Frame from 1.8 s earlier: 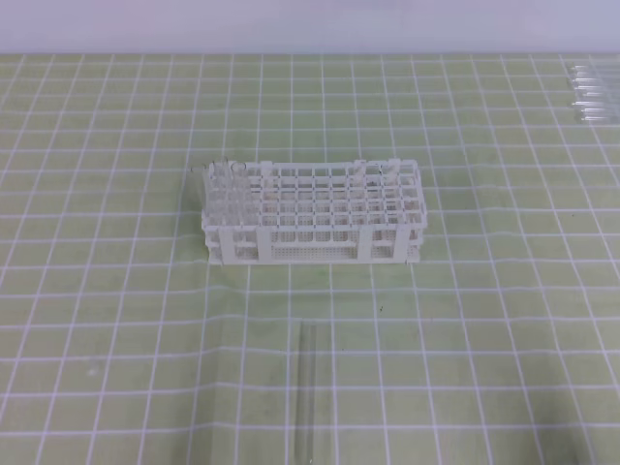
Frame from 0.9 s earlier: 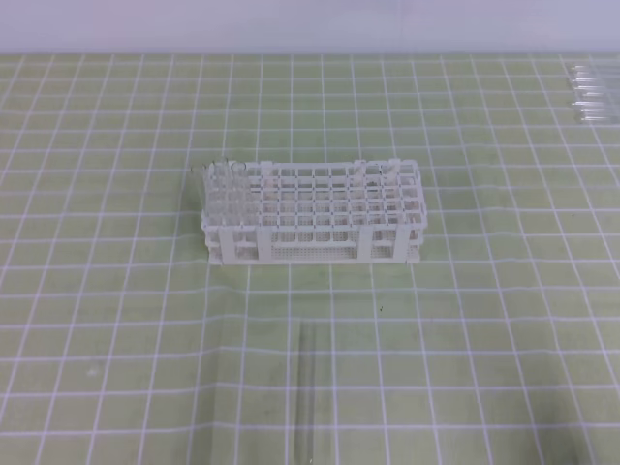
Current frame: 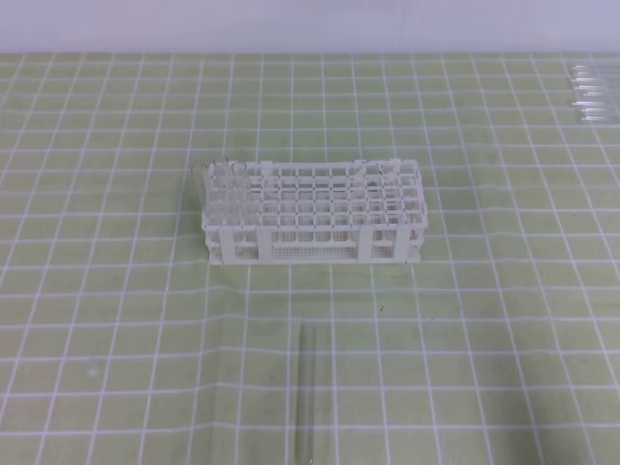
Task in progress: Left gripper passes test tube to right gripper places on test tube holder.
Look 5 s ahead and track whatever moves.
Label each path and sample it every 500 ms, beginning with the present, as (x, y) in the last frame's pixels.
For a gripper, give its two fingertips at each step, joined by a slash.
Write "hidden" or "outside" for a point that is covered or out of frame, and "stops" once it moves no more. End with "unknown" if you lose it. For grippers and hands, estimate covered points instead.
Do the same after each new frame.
clear glass test tube: (306, 394) (306, 394) (306, 394) (306, 394) (306, 394) (306, 394) (306, 394) (306, 394) (303, 395) (296, 396) (290, 397)
left gripper: outside (23, 308)/(34, 322) (167, 302)/(168, 322) (343, 327)/(341, 345) (337, 339)/(350, 360) (315, 346)/(349, 366) (288, 348)/(346, 362) (274, 357)/(345, 366) (273, 375)/(333, 386) (276, 381)/(318, 390) (280, 387)/(303, 395)

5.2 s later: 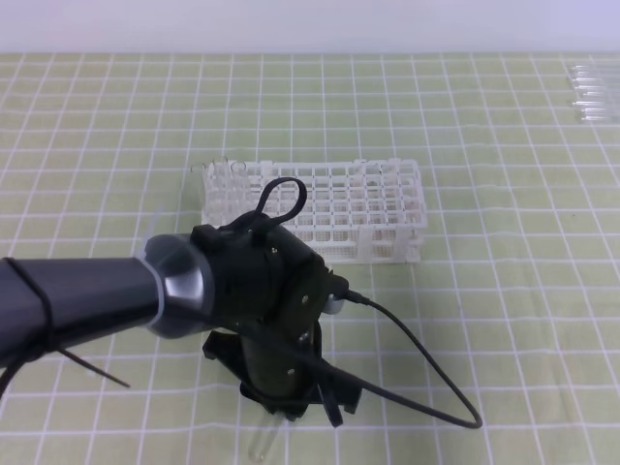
clear glass test tube: (287, 397) (305, 369) (303, 290) (250, 288) (216, 260) (172, 201) (196, 213) (241, 239) (275, 257) (290, 268) (294, 273)
left gripper: (281, 389)/(297, 397) (299, 360)/(314, 368) (288, 301)/(308, 313) (239, 300)/(261, 316) (211, 269)/(233, 282) (172, 219)/(199, 232) (193, 226)/(218, 242) (237, 252)/(260, 269) (270, 267)/(292, 288) (284, 282)/(300, 300) (290, 286)/(304, 305)
right gripper: outside outside (605, 269)/(608, 253) (543, 229)/(547, 214) (422, 185)/(427, 172) (447, 129)/(460, 117) (375, 167)/(398, 149) (295, 201)/(352, 159) (271, 205)/(340, 158) (253, 224)/(319, 179) (247, 212)/(315, 170)

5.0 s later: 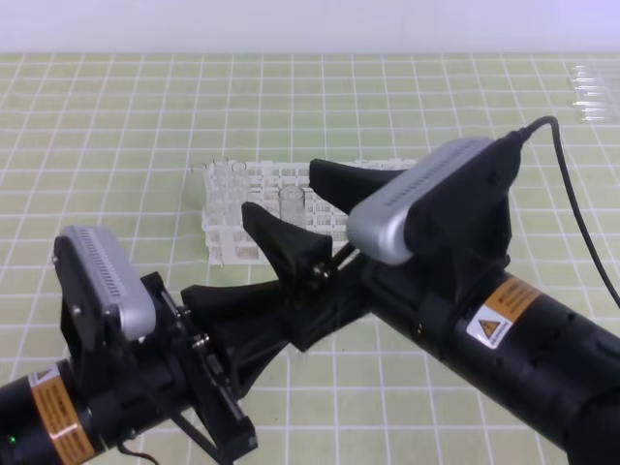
clear glass test tube: (294, 273) (301, 281) (304, 279) (305, 273) (301, 263) (300, 258) (301, 260) (302, 260) (313, 257) (362, 244) (382, 256)
left gripper: (290, 286)/(304, 305) (294, 293)/(309, 311) (295, 290)/(310, 309) (294, 284)/(309, 303) (291, 274)/(305, 294) (290, 270)/(304, 290) (289, 270)/(304, 291) (288, 269)/(305, 294) (285, 263)/(312, 312) (246, 315)/(260, 335) (165, 383)/(178, 401)
right gripper: (247, 212)/(315, 170) (242, 202)/(304, 165) (245, 201)/(293, 171) (247, 197)/(287, 173) (248, 191)/(289, 168) (251, 184)/(289, 163) (256, 178)/(281, 163) (255, 178)/(278, 164) (268, 175)/(291, 161) (315, 161)/(338, 146) (335, 175)/(357, 161)

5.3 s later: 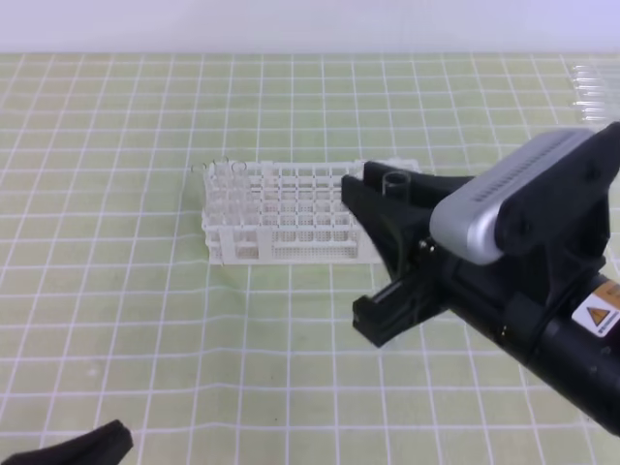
clear glass test tube: (393, 264) (399, 243) (405, 222) (384, 214) (317, 143) (277, 129) (273, 147) (268, 165) (267, 173) (269, 177) (271, 196)
left gripper: (117, 424)/(129, 440) (112, 419)/(124, 433) (107, 415)/(119, 427) (105, 413)/(117, 424) stops
right gripper: (347, 184)/(369, 170) (356, 165)/(378, 152) (365, 146)/(386, 134) (341, 138)/(362, 123) (280, 74)/(299, 62) (243, 64)/(260, 54) (237, 85)/(253, 75) (231, 106)/(246, 97) (232, 115)/(247, 106) (233, 120)/(248, 111) (229, 128)/(254, 112)

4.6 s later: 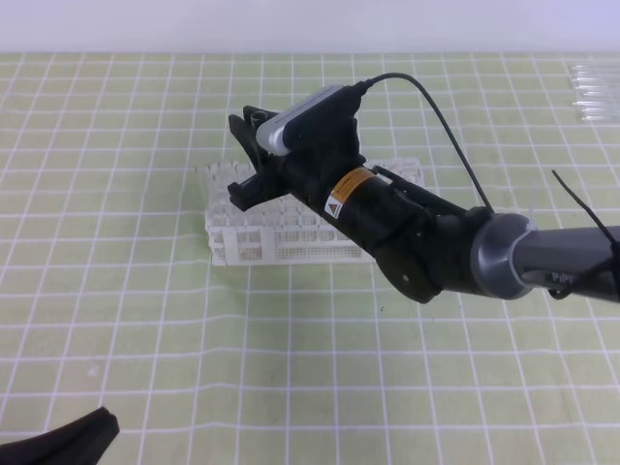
clear glass test tube: (269, 178) (272, 201) stops
left gripper: (103, 411)/(115, 422) (103, 411)/(115, 422) (103, 411)/(115, 422) (103, 411)/(115, 422) (103, 411)/(115, 422) (101, 409)/(113, 420) (101, 409)/(113, 420) (101, 409)/(113, 420) (82, 397)/(96, 409) (64, 385)/(78, 397) outside
right gripper: (233, 121)/(248, 112) (228, 129)/(256, 112) (231, 101)/(266, 77) (383, 125)/(399, 108) (495, 245)/(511, 226) outside outside outside outside outside outside

